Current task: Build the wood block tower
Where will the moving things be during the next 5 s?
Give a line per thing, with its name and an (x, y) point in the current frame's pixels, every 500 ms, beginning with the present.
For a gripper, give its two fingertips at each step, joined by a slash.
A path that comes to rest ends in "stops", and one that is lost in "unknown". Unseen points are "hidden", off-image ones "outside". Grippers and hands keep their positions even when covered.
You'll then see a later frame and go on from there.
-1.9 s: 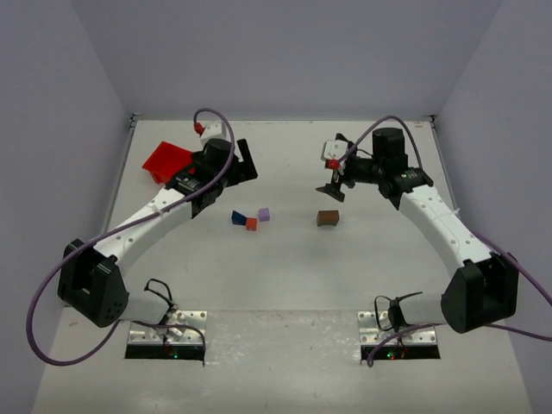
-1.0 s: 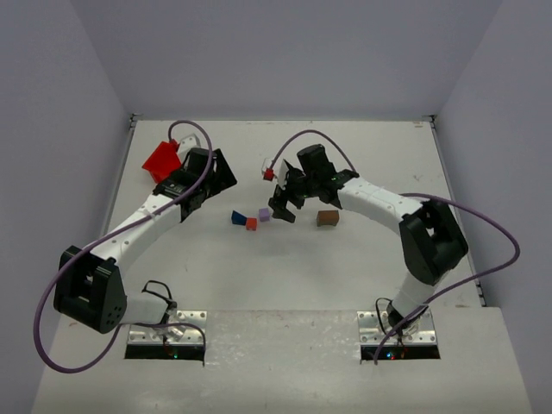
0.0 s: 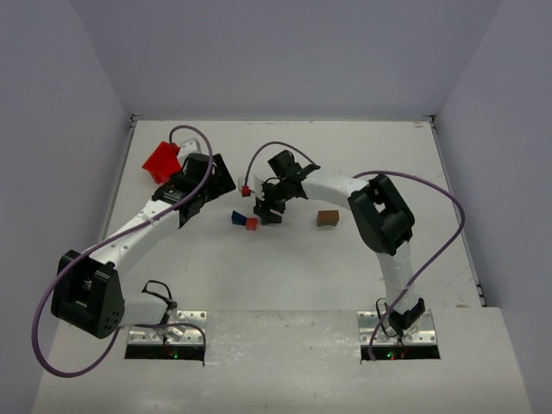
purple cube: (264, 214) (264, 213) (265, 209) (304, 207) (334, 207) (333, 210) stops
robot's left gripper: (200, 191)/(229, 181) (201, 190)/(229, 180) (201, 189)/(229, 180) (210, 180)/(238, 172) (215, 172)/(243, 165) (215, 168)/(244, 162) (215, 170)/(244, 165) stops
robot's right gripper: (262, 223)/(263, 206) (263, 219)/(263, 213) (266, 206)/(266, 200) (330, 190)/(332, 183) (333, 211)/(334, 205) (332, 216)/(332, 209) (329, 215)/(329, 208) (329, 217)/(329, 210) stops

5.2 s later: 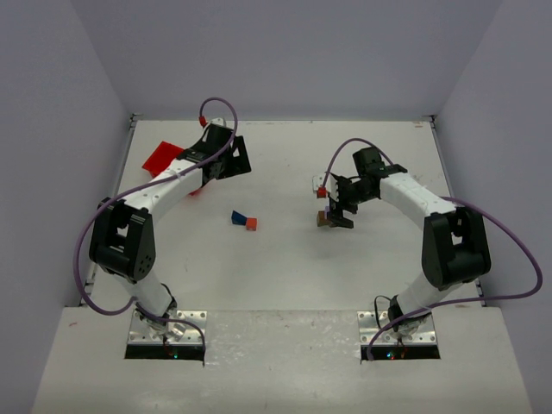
red-orange cube: (251, 224) (251, 224) (251, 224) (251, 224) (251, 224) (251, 224) (252, 223) (253, 219) (296, 179) (332, 182) (336, 197)
robot's left gripper: (216, 172)/(245, 168) (211, 172)/(240, 165) (195, 186)/(223, 174) (181, 199)/(207, 183) (183, 197)/(209, 182) (184, 196)/(210, 180) (186, 195)/(212, 181) (186, 196)/(213, 182) (182, 195)/(209, 180) (193, 186)/(220, 175) (205, 184)/(232, 175)
robot's right gripper: (329, 226)/(329, 200) (319, 211)/(320, 182) (272, 202)/(279, 173) (256, 224)/(267, 199) (247, 231)/(258, 209) (248, 226)/(252, 217) (248, 224)/(250, 219) (249, 219)/(251, 213) (290, 168)/(291, 161) (337, 188)/(338, 181) (334, 204)/(335, 197)

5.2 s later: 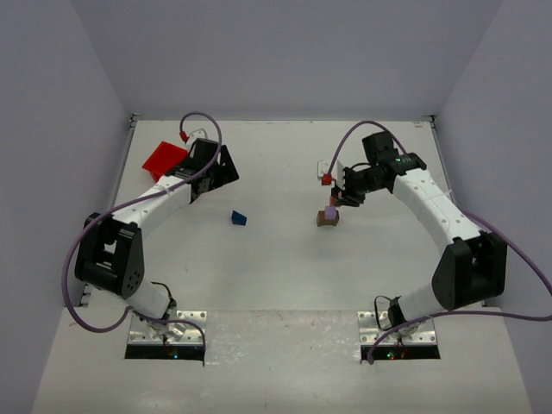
robot's right gripper: (334, 203)/(334, 197) (330, 208)/(330, 202) (330, 210)/(331, 204) (330, 210)/(330, 203) (330, 210)/(330, 204) (329, 214)/(330, 201) (329, 215)/(330, 201) (329, 212)/(330, 202) stops

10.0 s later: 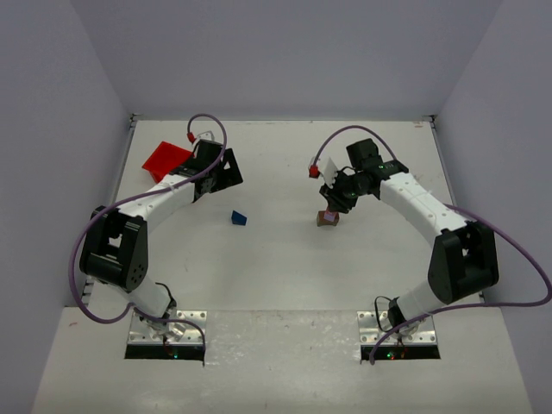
robot's left gripper: (210, 185)/(238, 179) (210, 185)/(238, 179) (210, 185)/(238, 179) (210, 186)/(238, 179) (210, 187)/(238, 180) (210, 187)/(238, 180) (210, 168)/(237, 160) (213, 170)/(240, 163) (215, 174)/(242, 168) stops
robot's right gripper: (329, 209)/(332, 203) (329, 209)/(332, 203) (329, 210)/(332, 204) (328, 211)/(332, 204) (327, 214)/(333, 202) (324, 216)/(336, 192) (315, 169)/(337, 148) (327, 218)/(352, 212) (335, 232)/(362, 232) (332, 231)/(358, 229) (331, 225)/(357, 222)

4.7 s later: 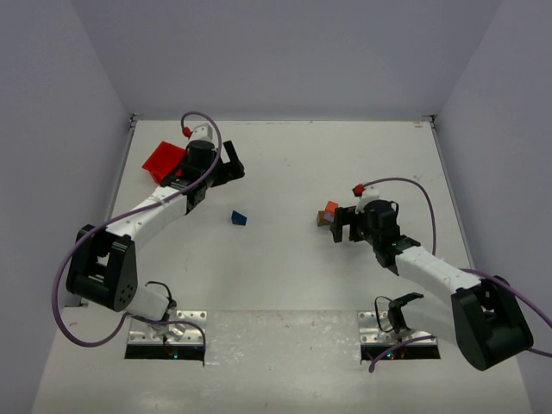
blue triangular block: (238, 218) (238, 218) (238, 218) (238, 218) (238, 218) (238, 218) (238, 218) (238, 218) (238, 218) (240, 217) (248, 212)
robot's left gripper: (215, 172)/(242, 167) (214, 173)/(242, 167) (214, 173)/(241, 167) (214, 173)/(241, 168) (214, 174)/(241, 169) (214, 174)/(241, 168) (214, 174)/(241, 168) (215, 188)/(242, 180) (225, 212)/(239, 207) (237, 217)/(237, 217) (247, 208)/(248, 208)
robot's right gripper: (331, 226)/(357, 223) (332, 225)/(359, 222) (333, 225)/(359, 223) (332, 225)/(359, 223) (332, 221)/(358, 218) (332, 220)/(359, 217) (334, 224)/(361, 221) (340, 210)/(368, 210) (343, 208)/(372, 210) (345, 208)/(374, 210) (334, 210)/(360, 206)

